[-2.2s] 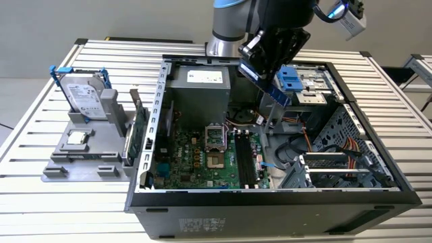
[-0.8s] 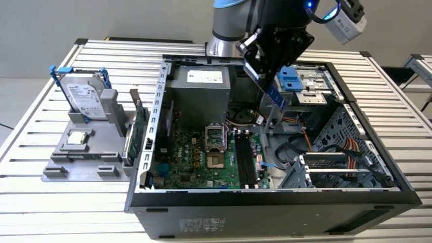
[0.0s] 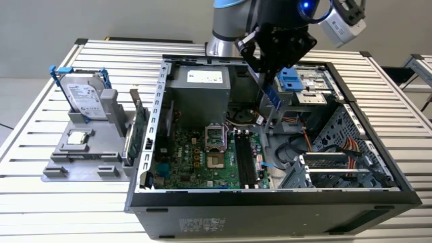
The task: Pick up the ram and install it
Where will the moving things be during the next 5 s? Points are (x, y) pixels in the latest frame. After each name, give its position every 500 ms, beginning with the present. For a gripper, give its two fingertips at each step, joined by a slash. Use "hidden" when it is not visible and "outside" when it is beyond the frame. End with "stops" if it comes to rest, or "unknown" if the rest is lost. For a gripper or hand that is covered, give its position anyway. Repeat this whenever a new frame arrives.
RAM stick: (265, 84) (265, 84) (265, 84) (265, 85) (265, 85) (265, 86) (265, 86) (266, 86) (267, 86) (272, 86) (276, 86)
gripper: (264, 86)/(264, 86) (264, 86)/(264, 86) (264, 86)/(264, 86) (264, 86)/(264, 86) (264, 86)/(264, 86) (264, 87)/(264, 87) (265, 87)/(265, 87) (265, 87)/(265, 87) (266, 87)/(266, 87) (269, 87)/(269, 87) (274, 87)/(274, 87)

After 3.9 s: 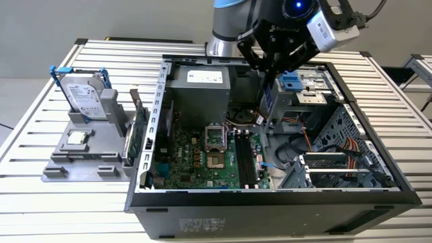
RAM stick: (267, 86) (271, 86) (275, 86) (279, 86) (282, 86) stops
gripper: (266, 87)/(266, 87) (268, 87)/(268, 87) (273, 87)/(273, 87) (279, 87)/(279, 87) (281, 87)/(281, 87) stops

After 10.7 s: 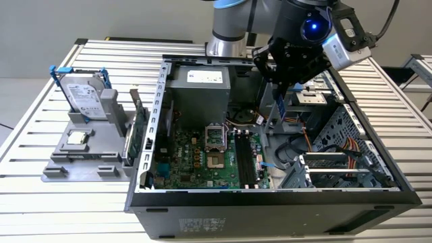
RAM stick: (279, 95) (277, 99) (277, 102) (276, 102) (276, 103) (276, 107) (275, 110) (275, 113) (275, 117) (275, 120) (275, 122)
gripper: (277, 97)/(277, 97) (276, 100)/(276, 100) (276, 102)/(276, 102) (275, 102)/(275, 102) (275, 103)/(275, 103) (275, 106)/(275, 106) (275, 109)/(275, 109) (275, 112)/(275, 112) (275, 115)/(275, 115) (274, 118)/(274, 118) (274, 121)/(274, 121)

